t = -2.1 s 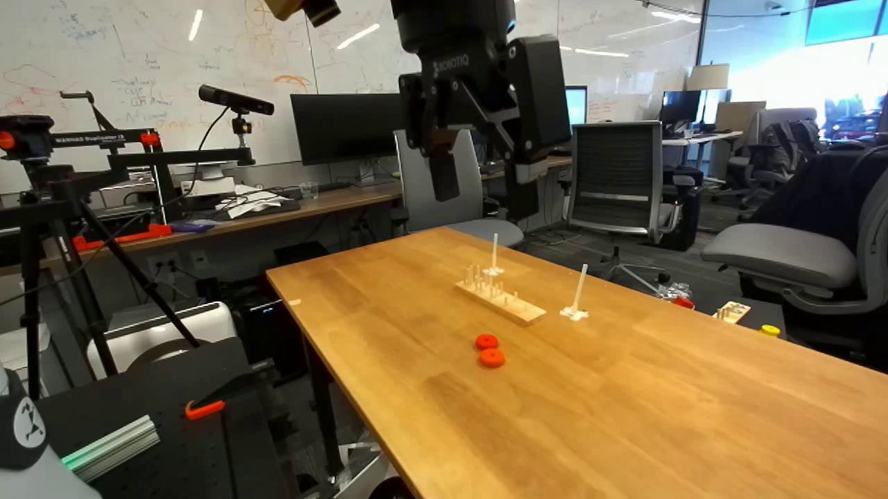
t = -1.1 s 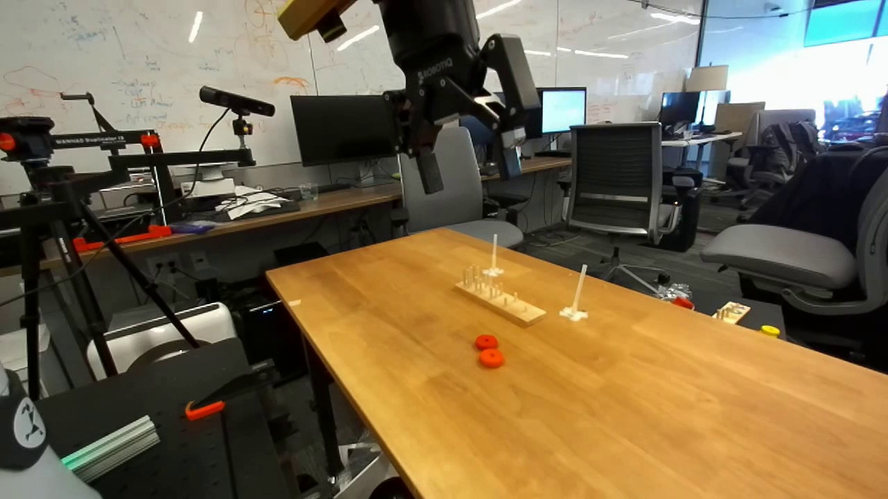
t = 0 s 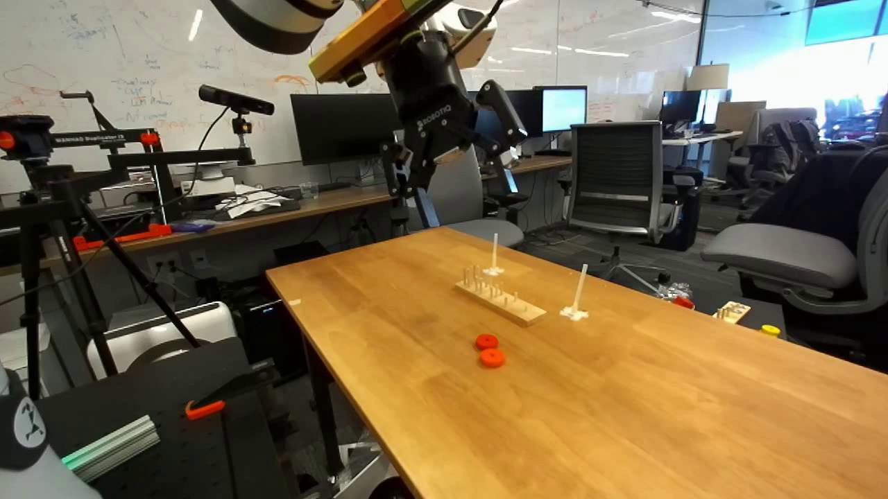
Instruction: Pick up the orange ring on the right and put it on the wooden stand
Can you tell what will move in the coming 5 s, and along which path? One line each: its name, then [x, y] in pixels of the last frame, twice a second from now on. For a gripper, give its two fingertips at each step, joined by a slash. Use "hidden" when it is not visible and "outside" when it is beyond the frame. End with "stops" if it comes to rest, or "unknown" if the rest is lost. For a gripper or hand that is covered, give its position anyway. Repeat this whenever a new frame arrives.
gripper: [511, 195]/[437, 227] [506, 229]/[429, 252] [523, 257]/[451, 270] [530, 296]/[463, 298] [534, 321]/[472, 319] [524, 338]/[464, 331] [504, 344]/[448, 334] [494, 347]/[442, 336] [514, 352]/[460, 342] [518, 361]/[464, 350] [517, 362]/[465, 349]

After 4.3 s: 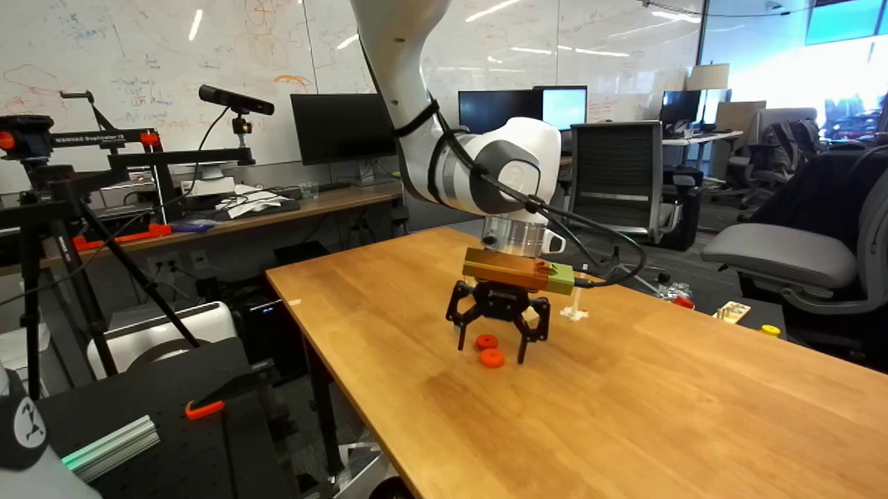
orange ring: [491, 358] [491, 358] [492, 358] [494, 358] [502, 361] [506, 362] [493, 361] [464, 337] [452, 300] [462, 270] [485, 258]
gripper: [517, 361]/[462, 349] [519, 360]/[466, 348] [519, 367]/[467, 352] [524, 374]/[484, 361] [532, 371]/[484, 360] [521, 366]/[495, 361] [514, 368]/[489, 363] [469, 343]/[445, 338] [457, 309]/[434, 304] [472, 273]/[451, 267] [499, 265]/[477, 259]

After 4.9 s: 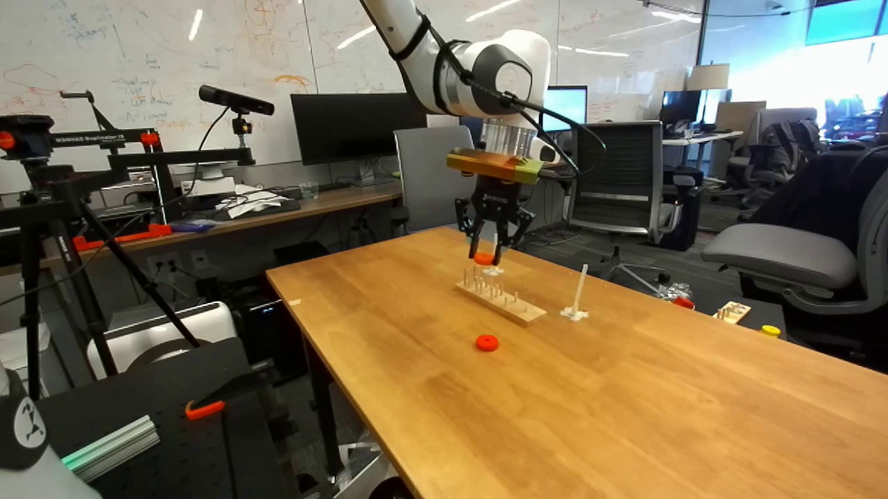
orange ring: [484, 258] [492, 258] [499, 258] [505, 265] [510, 277] [506, 289] [505, 291] [502, 289] [505, 286] stops
gripper: [495, 265]/[474, 259] [499, 268]/[478, 262] [506, 267]/[485, 262] [515, 268]/[495, 263] [522, 284]/[502, 279] [517, 294]/[497, 289] [514, 297]/[494, 292] [514, 293]/[494, 288] [514, 292]/[495, 288] [518, 290]/[498, 286] [520, 297]/[500, 292]

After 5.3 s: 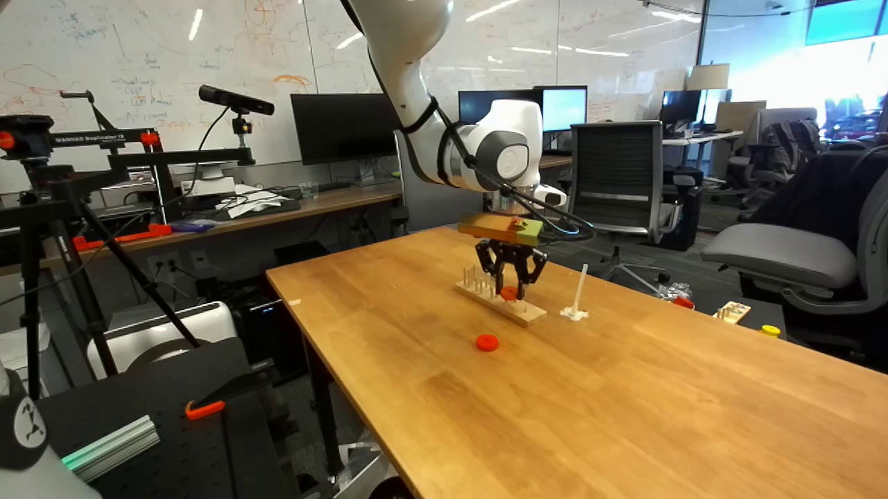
orange ring: [509, 294] [509, 294] [508, 295] [507, 297] [499, 297] [493, 294] [495, 280] [503, 272] [504, 276] [506, 282] [504, 289]
gripper: [520, 298]/[500, 293] [519, 298]/[500, 293] [518, 299]/[499, 295] [517, 303]/[498, 298] [511, 302]/[492, 297] [501, 301]/[483, 296] [505, 281]/[487, 277] [513, 276]/[495, 271] [514, 281]/[495, 276] [516, 288]/[498, 283] [515, 296]/[497, 290]

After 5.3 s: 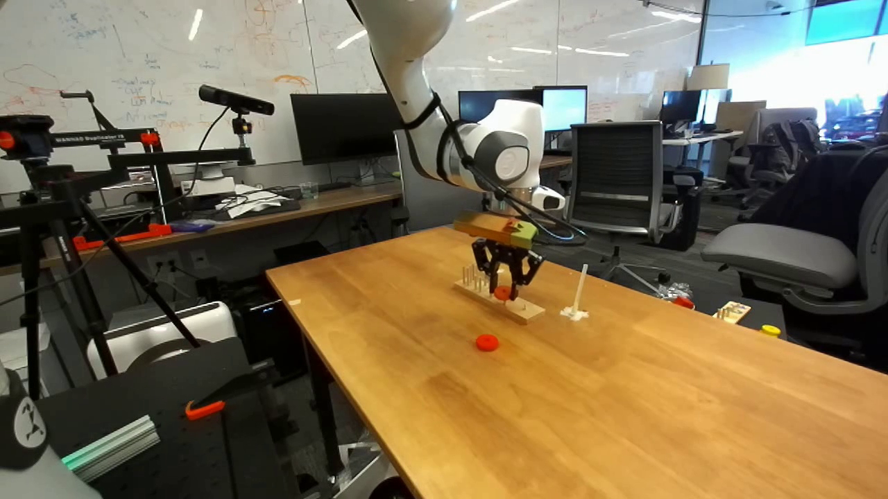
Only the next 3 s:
gripper: [513, 298]/[494, 292] [513, 298]/[495, 292] [514, 298]/[496, 292] [514, 299]/[496, 293] [516, 302]/[495, 295] [527, 288]/[487, 276] [526, 250]/[485, 241]

